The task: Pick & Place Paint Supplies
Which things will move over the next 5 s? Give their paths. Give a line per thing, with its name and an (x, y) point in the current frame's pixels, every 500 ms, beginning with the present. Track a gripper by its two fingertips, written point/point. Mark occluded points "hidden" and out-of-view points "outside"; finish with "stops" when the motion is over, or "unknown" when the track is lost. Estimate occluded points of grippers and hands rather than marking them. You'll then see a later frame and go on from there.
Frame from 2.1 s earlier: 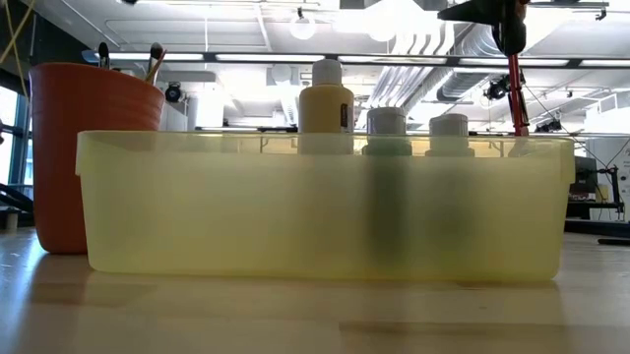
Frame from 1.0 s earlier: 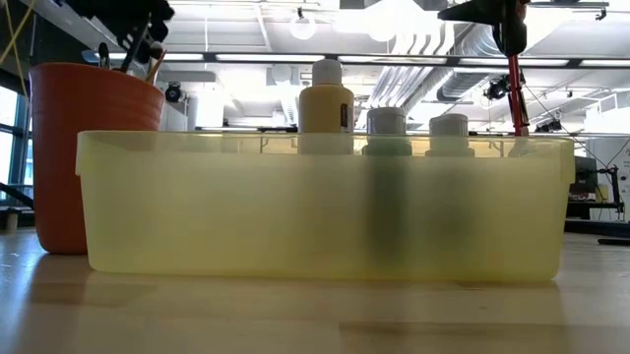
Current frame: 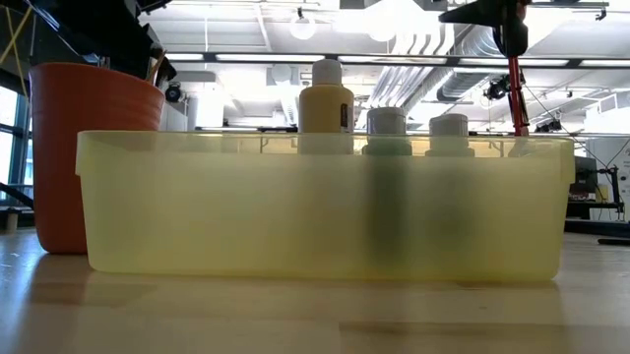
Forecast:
robot's left gripper: (175, 74)/(170, 65) (178, 72)/(173, 63) (209, 19)/(204, 8) outside outside outside outside outside outside stops
robot's right gripper: (434, 1)/(437, 18) (435, 4)/(438, 21) (446, 35)/(451, 52) (449, 123)/(455, 128) (450, 146)/(451, 146) (493, 159)/(493, 159) (478, 177)/(481, 177) (464, 212)/(481, 214) (462, 222)/(475, 224) (453, 241)/(467, 244) (462, 247)/(475, 248)

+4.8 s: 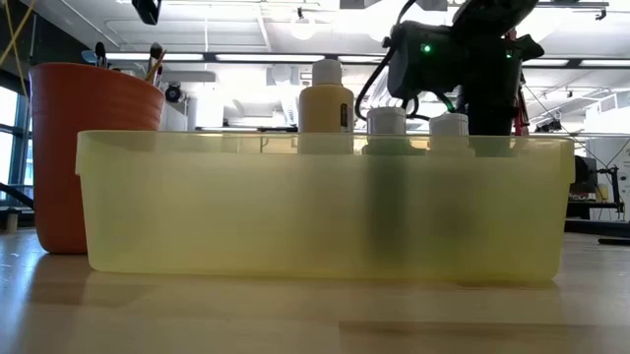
gray-handled paintbrush: hidden hidden hidden hidden (396, 71) (363, 24) (350, 12) (348, 7) hidden (351, 8) (351, 8)
robot's right gripper: (461, 247)/(475, 249) (467, 247)/(468, 247) (464, 237)/(465, 238) (453, 184)/(454, 184) (398, 85)/(398, 85) outside outside outside stops

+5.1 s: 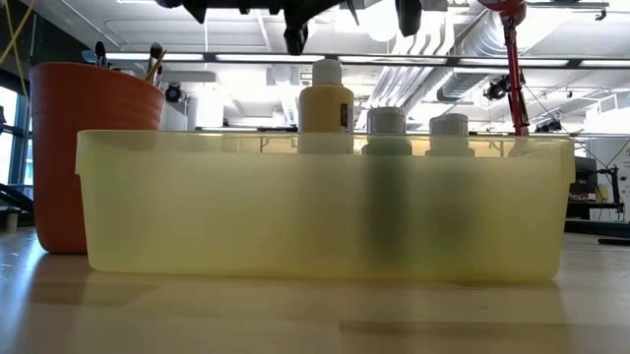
gray-handled paintbrush: (351, 8) (346, 13) (336, 14) (238, 20) (159, 25) (146, 41) (134, 58) (133, 76) (132, 99) (130, 133) (130, 133)
robot's left gripper: outside outside outside outside outside outside (156, 56)/(154, 54) (155, 74)/(153, 72) (158, 86)/(145, 70) (167, 24)/(152, 1) outside
robot's right gripper: outside outside outside outside outside outside outside outside outside outside (406, 17)/(406, 17)

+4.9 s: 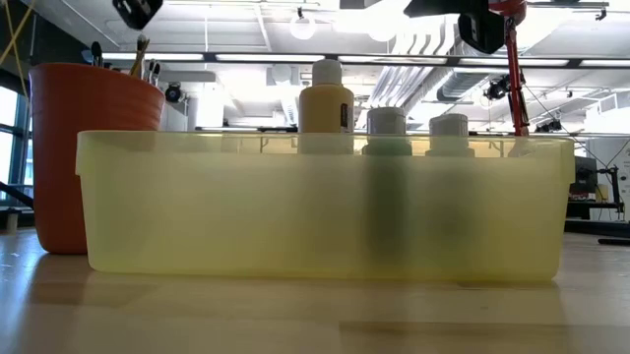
robot's right gripper: (406, 16)/(406, 17) (429, 54)/(429, 54) (511, 115)/(511, 115) (615, 168)/(615, 168) outside outside outside outside outside outside outside

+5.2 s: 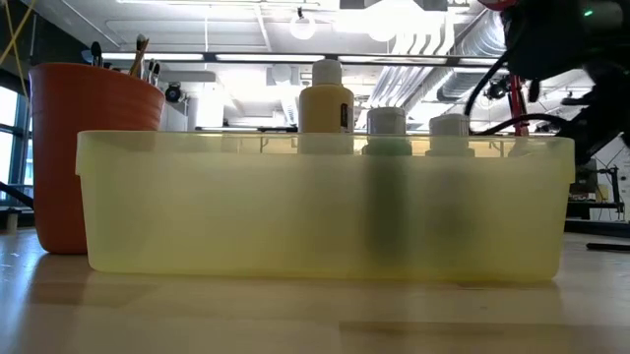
black-handled paintbrush: (608, 247) (609, 247) (609, 247) (612, 247) (610, 242) (604, 232) (602, 233) (601, 236) (608, 237) (614, 236) (614, 236)

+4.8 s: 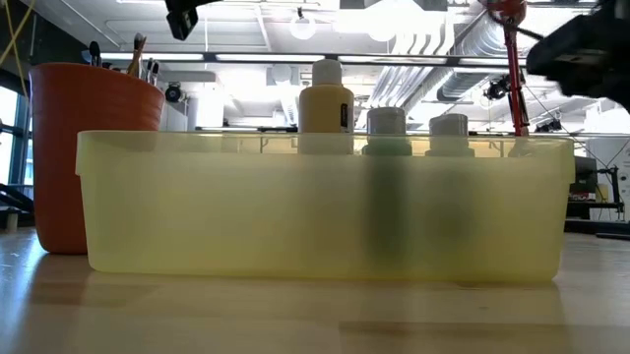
robot's right gripper: outside outside outside outside outside outside outside outside (601, 160)/(602, 160) outside outside

